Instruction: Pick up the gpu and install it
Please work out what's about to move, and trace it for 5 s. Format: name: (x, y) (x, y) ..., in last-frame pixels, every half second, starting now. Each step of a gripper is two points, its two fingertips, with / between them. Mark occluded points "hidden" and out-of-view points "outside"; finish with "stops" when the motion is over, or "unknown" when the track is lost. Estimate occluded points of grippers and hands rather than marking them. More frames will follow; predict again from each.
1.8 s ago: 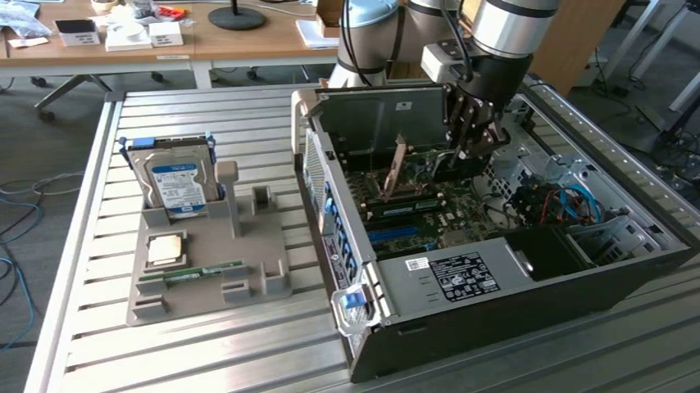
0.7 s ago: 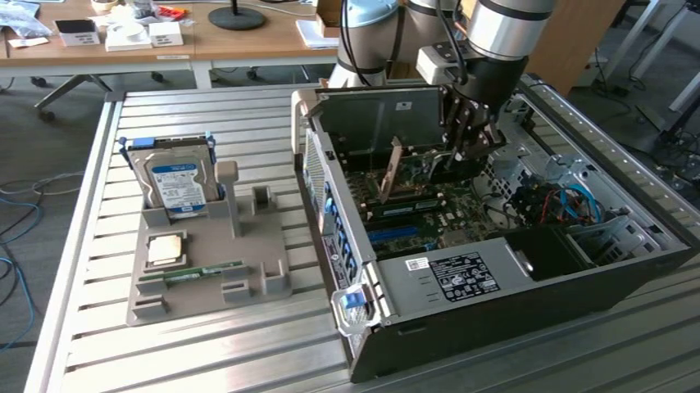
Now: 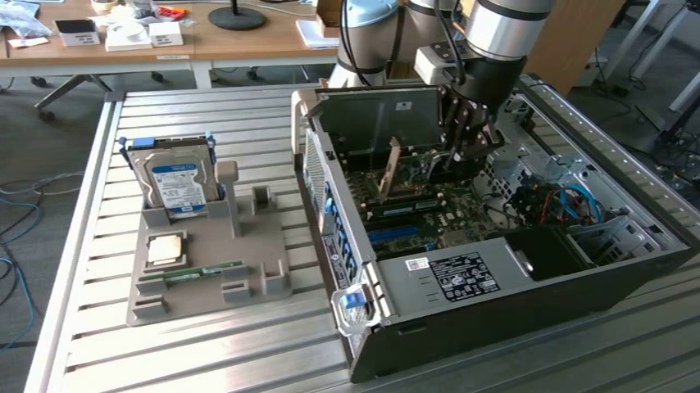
graphics card: (432, 169) (431, 170) (431, 171) (431, 171) (431, 172) (430, 175) (429, 178) (429, 181) (428, 184) stops
gripper: (445, 159)/(450, 166) (445, 159)/(450, 167) (445, 160)/(450, 168) (445, 160)/(450, 168) (445, 161)/(450, 169) (444, 163)/(449, 171) (442, 166)/(447, 174) (441, 168)/(446, 176) (442, 171)/(447, 179) stops

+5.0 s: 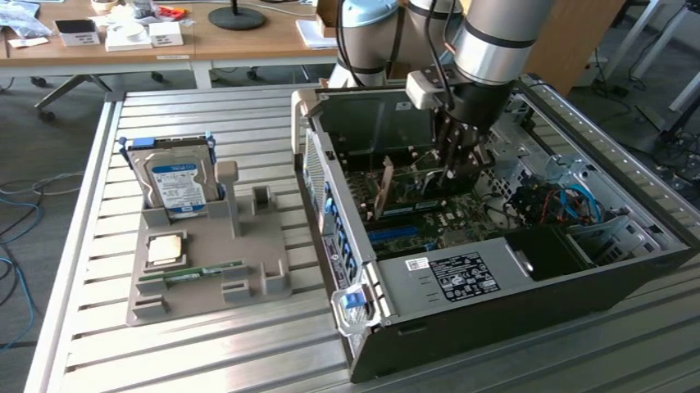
graphics card: (425, 187) (423, 188) (421, 189) (419, 190) (417, 190) (416, 191) (414, 193) (412, 195) stops
gripper: (439, 175)/(444, 183) (437, 176)/(442, 184) (437, 178)/(442, 186) (434, 179)/(439, 187) (431, 180)/(436, 188) (430, 180)/(435, 189) (427, 183)/(432, 191) (425, 185)/(429, 194) (423, 187)/(427, 196) stops

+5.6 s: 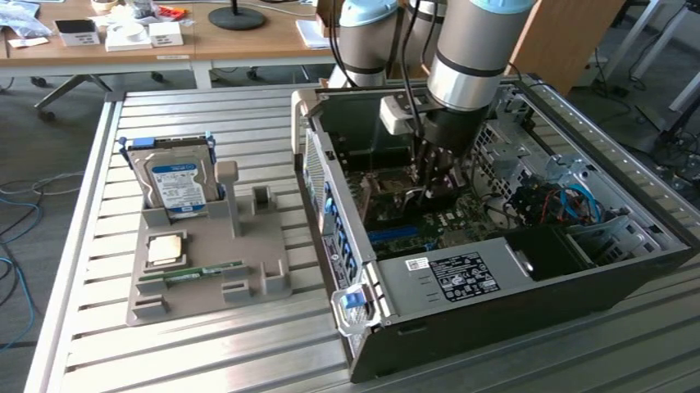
gripper: (420, 193)/(424, 201) (418, 194)/(423, 202) (418, 195)/(423, 204) (416, 196)/(420, 204) (415, 197)/(420, 205) (415, 198)/(419, 207) (413, 199)/(418, 208) (411, 201)/(415, 209) stops

